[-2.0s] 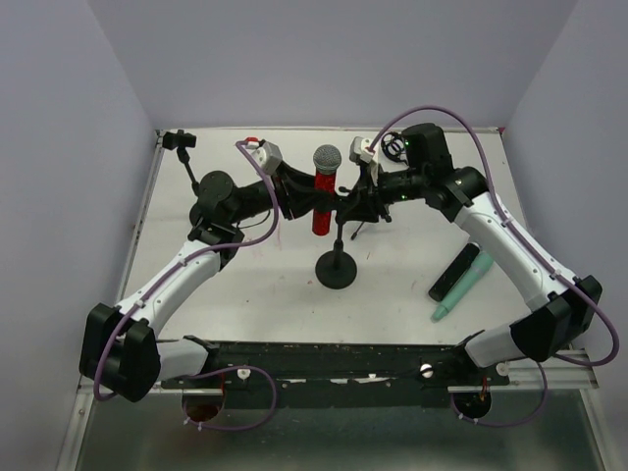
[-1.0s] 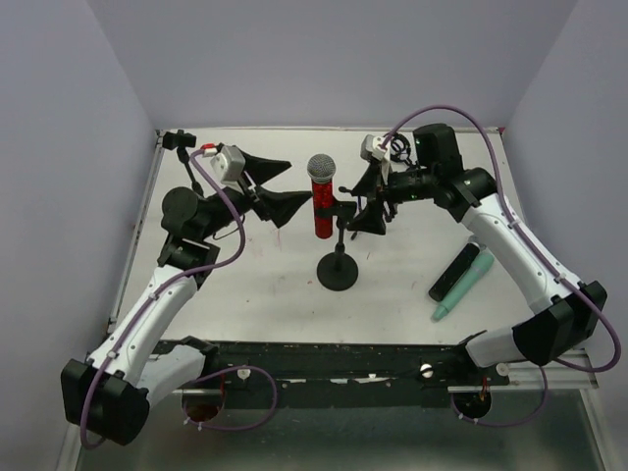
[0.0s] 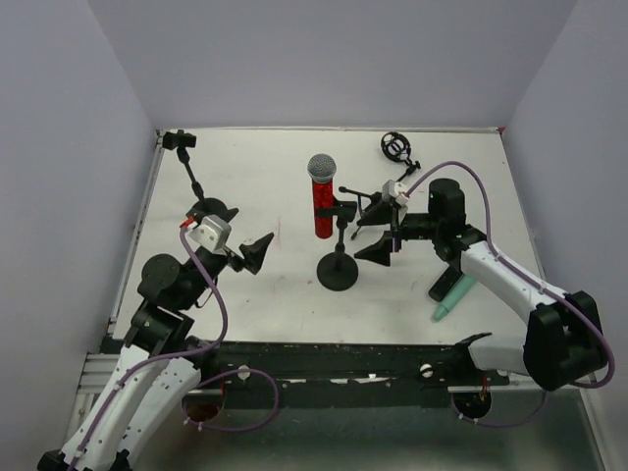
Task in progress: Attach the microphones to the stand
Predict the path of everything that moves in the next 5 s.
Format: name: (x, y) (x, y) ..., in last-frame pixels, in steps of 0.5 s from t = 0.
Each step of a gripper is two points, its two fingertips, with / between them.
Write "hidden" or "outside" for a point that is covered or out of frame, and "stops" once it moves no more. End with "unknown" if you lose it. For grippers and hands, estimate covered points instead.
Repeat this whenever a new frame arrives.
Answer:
red microphone: (322, 193) (322, 193) (322, 193) (321, 187) (324, 169) (368, 121) (438, 72) (470, 71) (474, 74) (479, 80) (483, 80)
black round-base microphone stand: (338, 252) (338, 252) (338, 252) (338, 252) (350, 244) (385, 206) (435, 159) (458, 147) stops
robot's left gripper: (241, 209)/(272, 231) (225, 222)/(259, 239) stops
robot's right gripper: (355, 253)/(357, 223) (341, 237)/(342, 211) (339, 232)/(339, 213) (336, 219)/(336, 216) (336, 202)/(336, 196) (387, 158)/(388, 153) (448, 111)/(453, 108) (463, 105)/(469, 103) (462, 113)/(467, 111) (467, 117)/(476, 115) (463, 115)/(487, 108)

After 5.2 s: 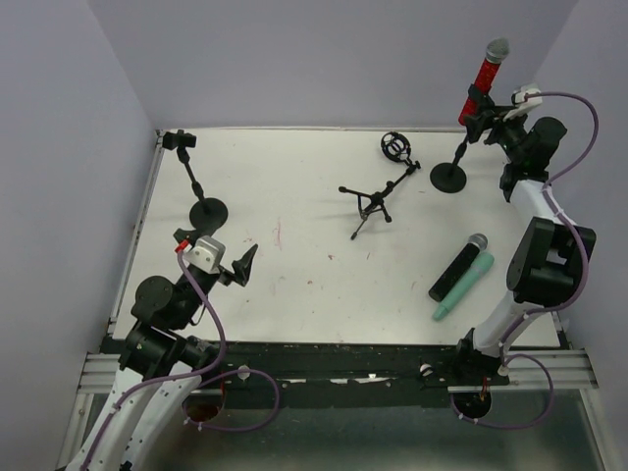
robot's left gripper: (223, 223)/(257, 244) (233, 224)/(265, 245) (253, 189)/(282, 209) (283, 180)/(309, 195) (325, 160)/(346, 167) (334, 187)/(356, 190) (343, 182)/(364, 184) (342, 188)/(363, 188) (343, 191)/(360, 190) (346, 189)/(359, 188) (354, 191)/(355, 190)
robot's right gripper: (466, 116)/(494, 108) (468, 152)/(497, 143) (439, 202)/(458, 192) (436, 208)/(452, 199) stops

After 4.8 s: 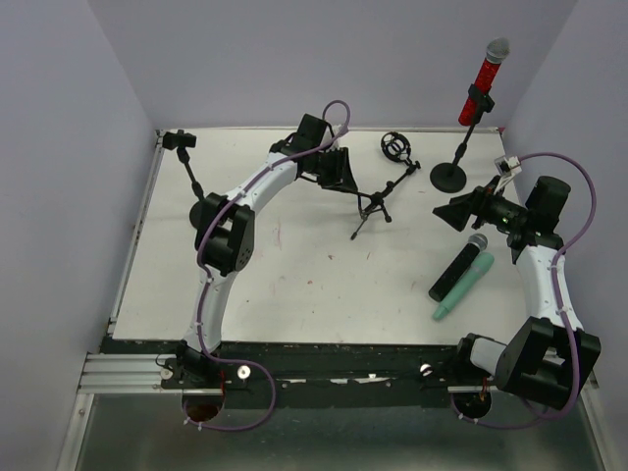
black tripod stand with ring mount: (386, 180) (375, 191) (365, 202) (355, 201) (358, 189) (361, 187) (360, 186) (361, 182) (360, 179) (358, 190) (357, 193)
robot's left gripper: (350, 190)/(357, 189) (357, 191)/(357, 191) (332, 215)/(332, 215) (317, 229)/(317, 229) (318, 231)/(318, 231) (323, 232)/(323, 232) (323, 235)/(323, 235) (302, 232)/(322, 245) (271, 242)/(295, 254) stops
robot's right gripper: (435, 209)/(451, 200) (435, 209)/(451, 200) (435, 209)/(450, 200) (406, 217)/(415, 211) (373, 179)/(384, 179) (364, 176)/(371, 179) (367, 176)/(368, 176) (370, 166)/(372, 165) (369, 169)/(371, 167) (368, 184)/(371, 180) (368, 196)/(375, 185)

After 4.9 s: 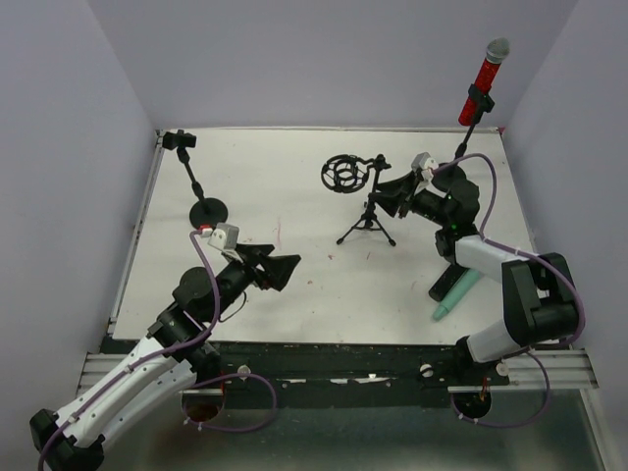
mint green microphone: (464, 285) (464, 285) (464, 285) (464, 285) (464, 285) (463, 285) (463, 285) (460, 284) (456, 280) (452, 276) (452, 276)
black microphone with silver head: (458, 267) (458, 267) (458, 267) (458, 267) (458, 267) (456, 266) (453, 264) (449, 261) (441, 256) (435, 252) (431, 250)
robot's left gripper: (275, 246)/(299, 255) (270, 243)/(295, 253) (268, 237)/(296, 258) (261, 251)/(288, 273) stops
robot's right gripper: (368, 194)/(374, 185) (371, 201)/(385, 180) (401, 212)/(426, 192) (460, 233)/(492, 231) (475, 255)/(505, 259) (473, 264)/(502, 269) (467, 265)/(493, 271) (461, 264)/(484, 270) (458, 261)/(480, 264) (456, 247)/(478, 249) (452, 253)/(474, 256)

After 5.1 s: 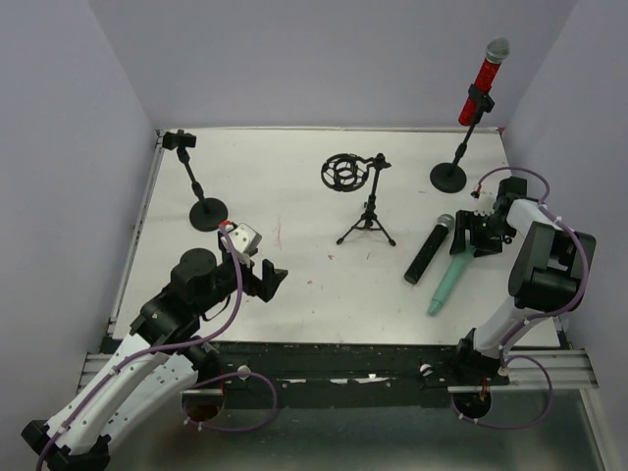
mint green microphone: (452, 276) (451, 275) (455, 280) (458, 271) (455, 259) (449, 250) (444, 241) (439, 232) (418, 227) (375, 218) (335, 148)
robot's left gripper: (260, 251)/(287, 271) (260, 251)/(287, 271) (259, 251)/(286, 271) (263, 251)/(289, 272) (317, 268)/(329, 295) (383, 236)/(401, 261) (426, 222)/(452, 242) (437, 217)/(460, 233) (439, 224)/(449, 230) (385, 223)/(393, 231) (334, 126)/(345, 133)
robot's right gripper: (451, 252)/(475, 255) (450, 251)/(473, 254) (451, 249)/(466, 252) (457, 236)/(473, 237) (455, 221)/(470, 220) (448, 197)/(461, 190) (442, 196)/(450, 185) (441, 197)/(447, 186) (440, 200)/(448, 184) (440, 202)/(451, 174) (426, 225)/(434, 205)

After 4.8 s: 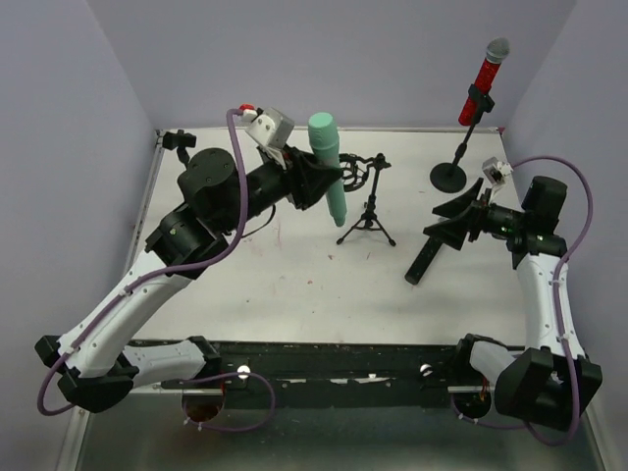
black tripod stand with ring mount: (357, 192) (357, 192) (357, 192) (357, 192) (357, 192) (357, 192) (357, 192) (357, 192) (357, 192) (356, 178) (369, 147)
mint green microphone: (329, 165) (341, 128) (348, 118) (349, 135) (348, 157) (344, 173) (343, 176) (343, 176) (343, 176) (340, 160) (354, 121)
robot's left gripper: (334, 163)/(344, 171) (342, 104)/(353, 111) (348, 112)/(358, 119) (349, 129)/(359, 136) (348, 156)/(357, 162) (325, 145)/(355, 164) (272, 188)/(303, 209) (242, 230)/(274, 247) stops
robot's right gripper: (425, 227)/(433, 209) (426, 223)/(435, 203) (426, 223)/(435, 203) (426, 223)/(435, 203) (425, 223)/(434, 203) (424, 224)/(433, 204) (412, 242)/(417, 217) (393, 218)/(393, 192) (363, 194)/(366, 174) (362, 176)/(362, 173) (376, 122)/(378, 120)

